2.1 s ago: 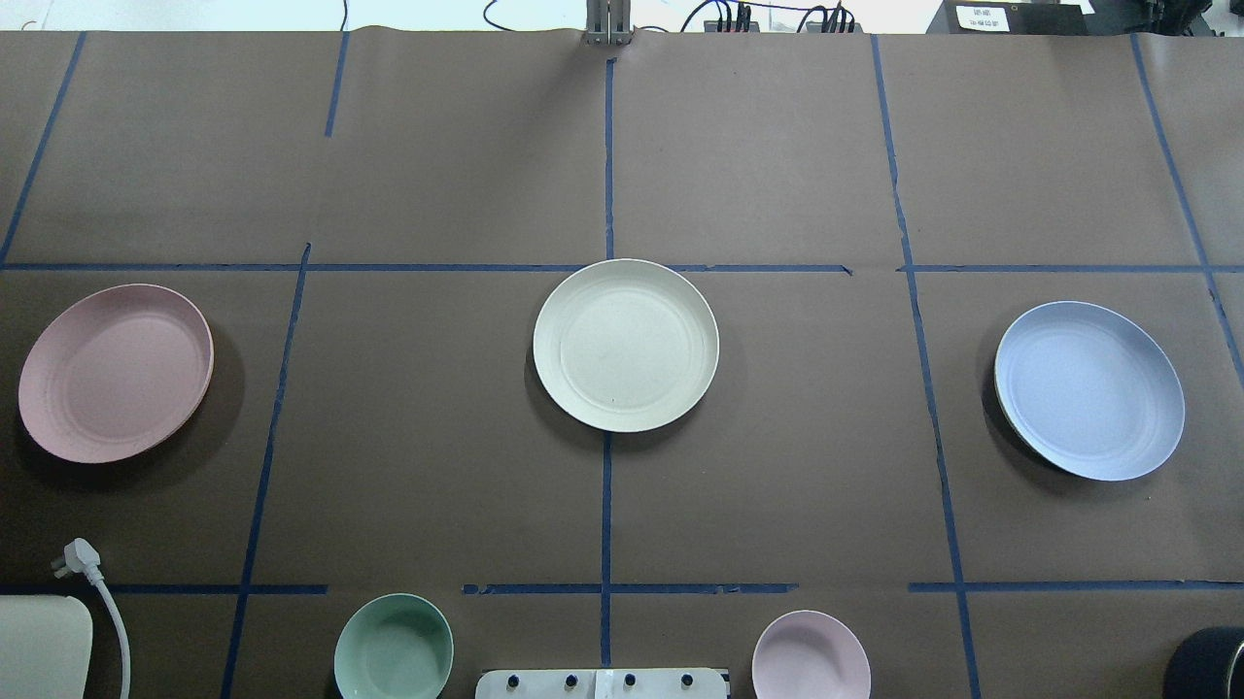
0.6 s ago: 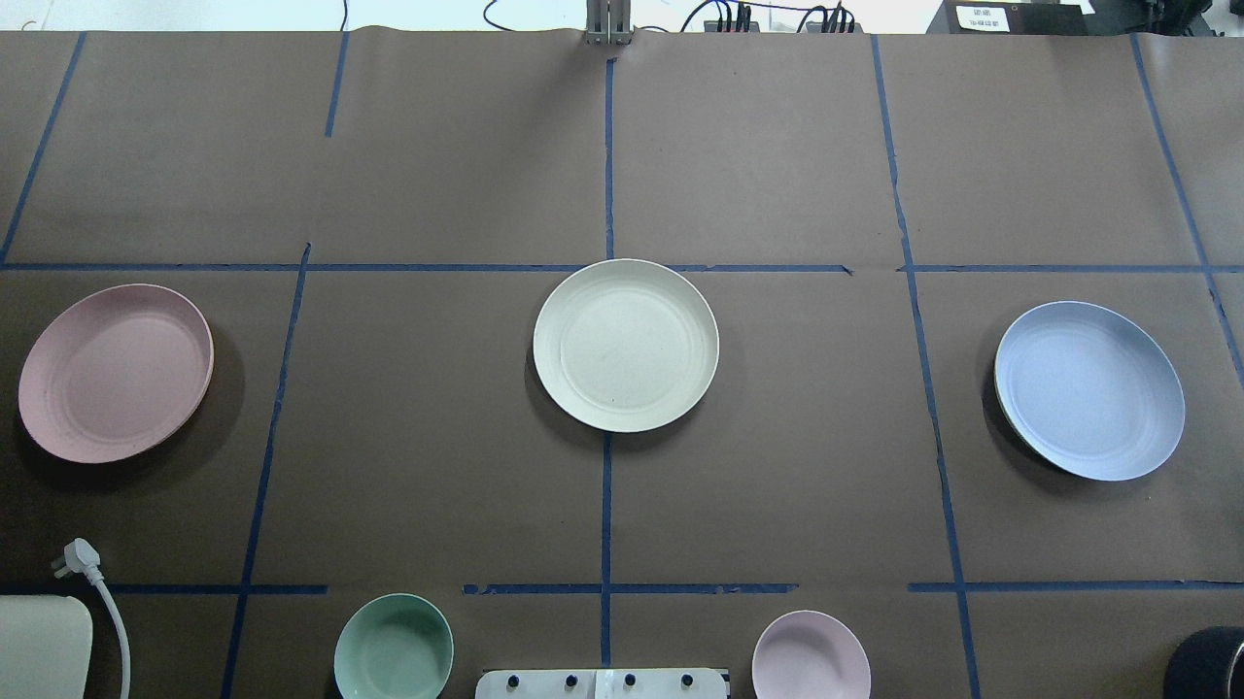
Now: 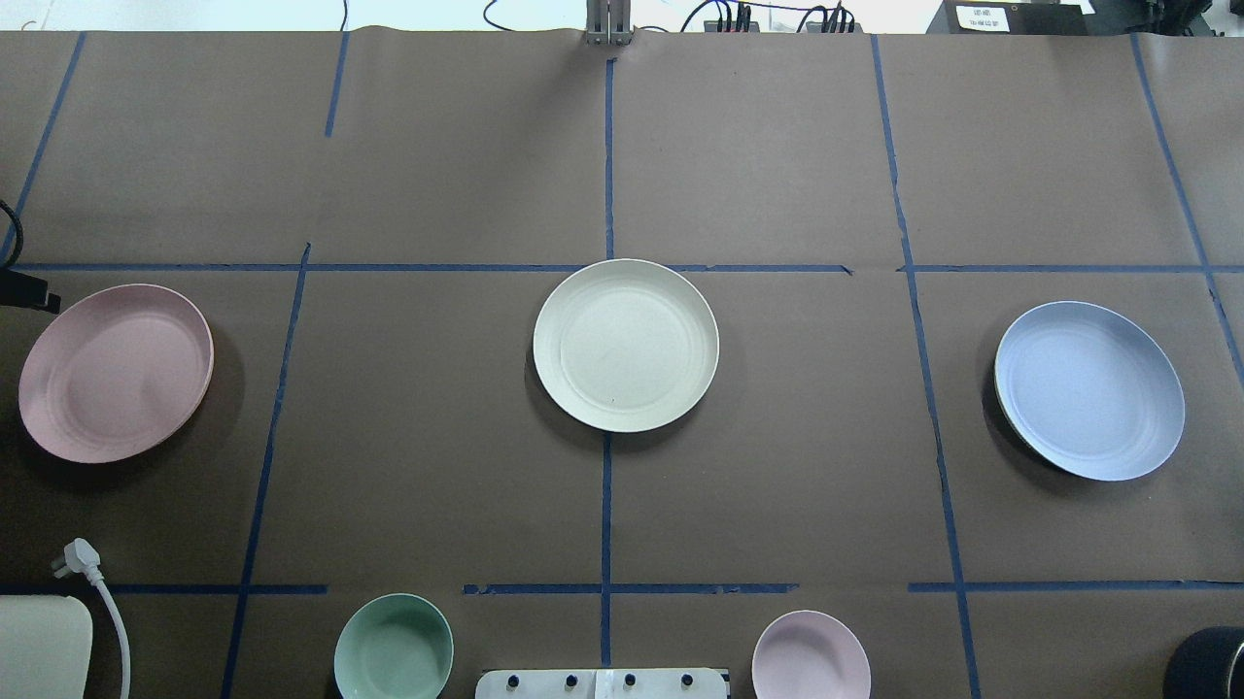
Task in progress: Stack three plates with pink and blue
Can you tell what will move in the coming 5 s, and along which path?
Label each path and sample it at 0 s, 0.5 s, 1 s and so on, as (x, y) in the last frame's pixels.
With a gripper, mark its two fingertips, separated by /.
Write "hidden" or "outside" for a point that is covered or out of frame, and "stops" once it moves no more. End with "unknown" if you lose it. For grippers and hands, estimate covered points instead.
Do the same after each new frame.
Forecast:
pink plate: (117, 373) (117, 373) (117, 373) (117, 373) (221, 357) (380, 288) (483, 287) (561, 318) (626, 344) stops
robot's left gripper: outside/(53, 305) (14, 341)/(81, 339) (14, 365)/(69, 364) (42, 374)/(51, 374) (106, 359)/(109, 358) (259, 285)/(263, 284) (460, 323)/(463, 322) (522, 340)/(532, 338) (372, 284)/(434, 281) (62, 218)/(125, 237) outside

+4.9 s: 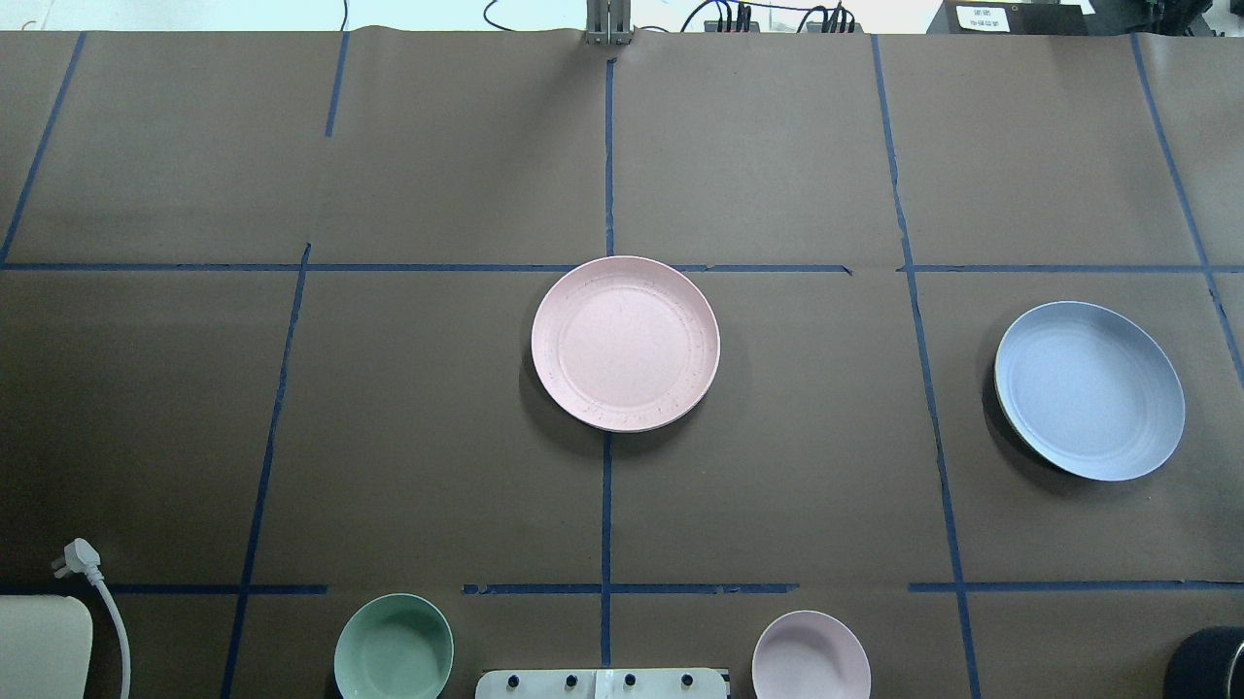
blue plate: (1088, 390) (1088, 390) (1088, 390) (1083, 390) (1035, 359) (891, 286) (757, 310) (624, 338) stops
robot's right gripper: outside (1224, 335)/outside (1159, 364)/(1216, 370) (1142, 377)/(1167, 378) (1129, 360)/(1131, 360) (991, 300)/(993, 301) (785, 314)/(788, 315) (722, 347)/(724, 348) (708, 348)/(738, 356) (732, 301)/(801, 316) (916, 228)/(983, 226)

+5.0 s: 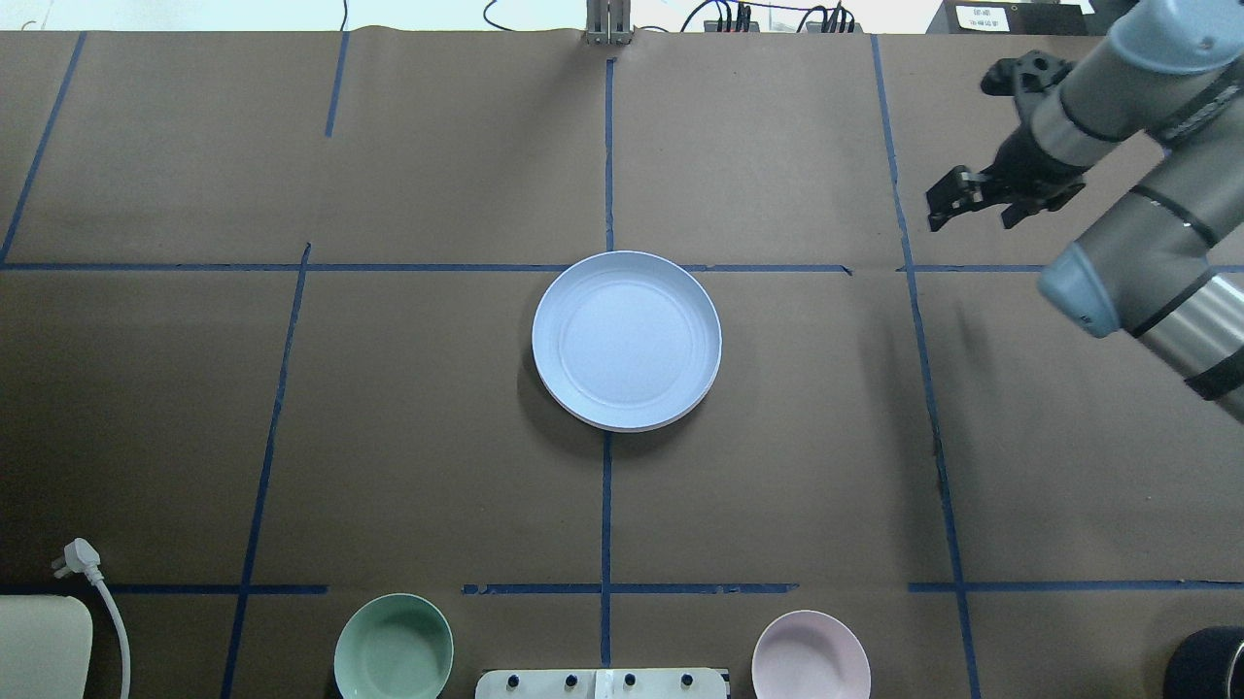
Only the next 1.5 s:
robot's right gripper: (933, 225)/(1000, 222) (1238, 223)/outside outside outside

